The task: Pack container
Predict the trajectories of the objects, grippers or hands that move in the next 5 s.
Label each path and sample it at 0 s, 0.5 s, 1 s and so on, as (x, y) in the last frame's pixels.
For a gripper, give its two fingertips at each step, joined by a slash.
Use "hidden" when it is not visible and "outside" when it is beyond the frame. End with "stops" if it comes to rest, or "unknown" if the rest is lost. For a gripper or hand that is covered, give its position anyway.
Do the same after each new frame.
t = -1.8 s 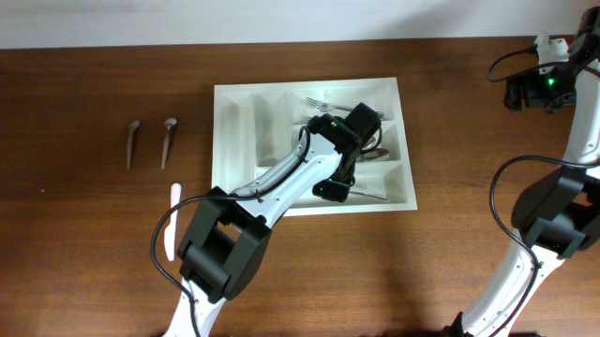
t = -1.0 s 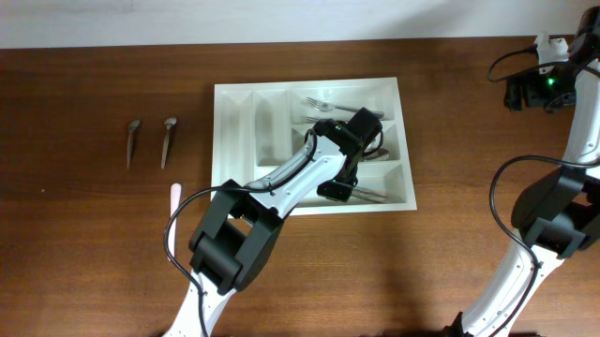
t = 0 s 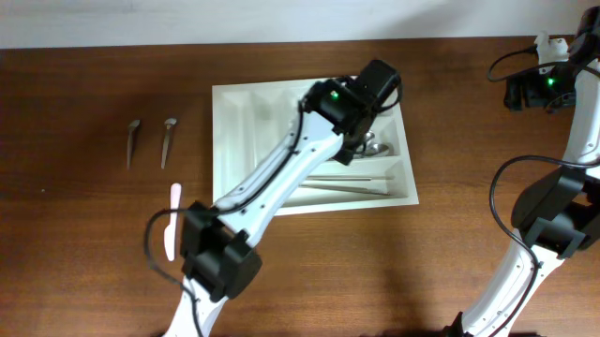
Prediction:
robot's left gripper: (338, 148)/(352, 121) (221, 120)/(267, 93) (116, 82)/(172, 78) (108, 84)/(159, 86) (139, 115)/(182, 116) (147, 126)/(187, 128) (146, 125)/(184, 127) (146, 130)/(183, 133) (148, 134)/(184, 137) (146, 136)/(182, 139) (157, 135)/(181, 139)

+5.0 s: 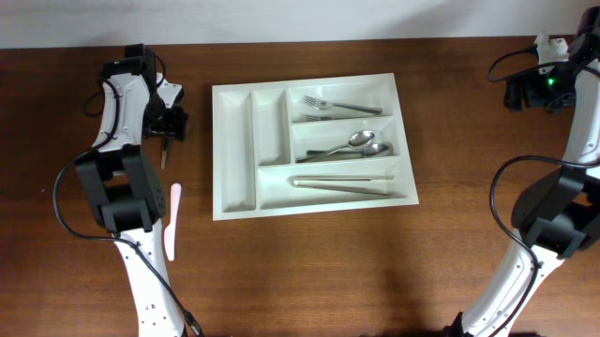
small metal teaspoon: (168, 140) (167, 141) (169, 130) (183, 117) (206, 123) (229, 130) (233, 144) (237, 154) stops
robot's left gripper: (157, 135)/(181, 139) (168, 137)/(169, 137) (161, 117)/(162, 117) (214, 116)/(215, 116) (238, 118)/(239, 118) (238, 125)/(239, 125) (237, 140)/(238, 140) (234, 142)/(242, 141) (210, 108)/(227, 105) (117, 113)/(146, 109) (116, 135)/(148, 135)

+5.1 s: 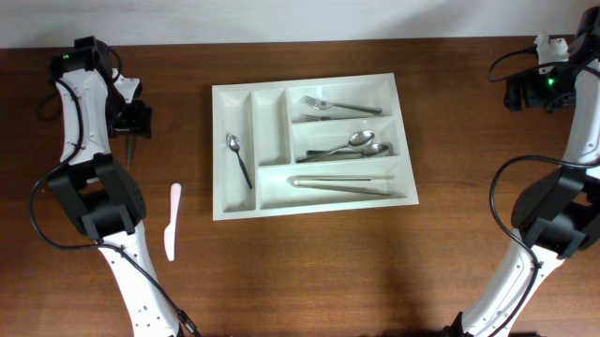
small metal teaspoon: (131, 141) (131, 141) (131, 141) (130, 140) (130, 140) (133, 140) (137, 137) (142, 104) (217, 98) (232, 122) (234, 148)
robot's left gripper: (117, 135)/(149, 135) (121, 140)/(154, 141) (111, 146)/(143, 145) (112, 146)/(142, 145) (123, 145)/(131, 144) (129, 142)/(131, 142) (136, 137)/(138, 137) (146, 102)/(148, 102) (218, 99)/(220, 99) (234, 123)/(237, 123) (232, 138)/(237, 137)

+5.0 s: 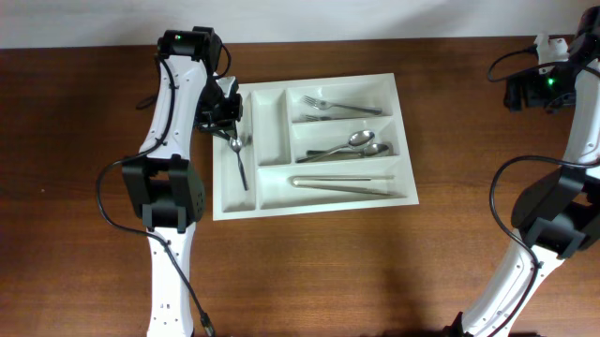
small metal teaspoon: (234, 148) (244, 158) stops
robot's left gripper: (232, 138)/(237, 137) (227, 131)/(241, 129) (166, 114)/(207, 104) (98, 93)/(157, 85) (123, 194)/(176, 185) (131, 200)/(181, 196) (146, 216)/(191, 213) (149, 210)/(192, 207) (151, 209)/(194, 207) (151, 207)/(194, 205) (154, 213)/(196, 211)

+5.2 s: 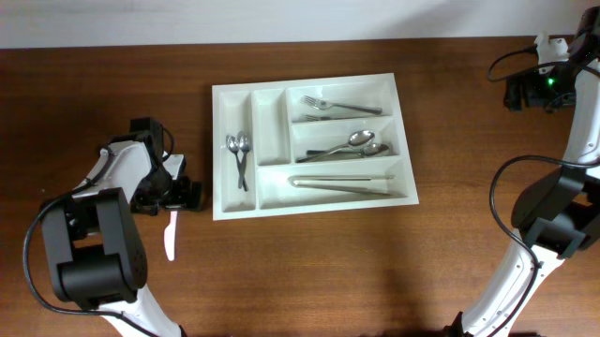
pale pink plastic knife: (172, 222) (172, 222) (173, 222) (174, 219) (176, 187) (202, 127) (274, 107) (279, 131) (274, 135) stops
robot's left gripper: (154, 214)/(196, 211) (153, 205)/(194, 204) (169, 206)/(179, 205) (173, 208)/(178, 207) (174, 171)/(179, 170) (202, 82)/(208, 83) (277, 77)/(283, 77) (277, 106)/(282, 106) (271, 111)/(276, 111) (268, 110)/(276, 110) (256, 100)/(279, 100)

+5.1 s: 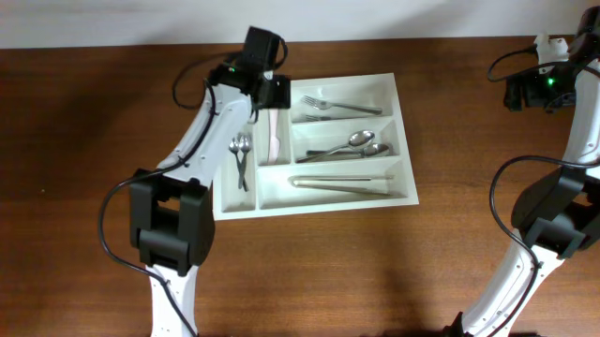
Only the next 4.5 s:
robot's left gripper: (248, 91)/(283, 91) (211, 53)/(264, 61) (184, 106)/(249, 124) (200, 191)/(262, 205) (186, 231)/(243, 239) (198, 209)/(253, 228) (215, 206)/(261, 220) (172, 208)/(223, 215) (158, 208)/(211, 214) (159, 211)/(210, 216)

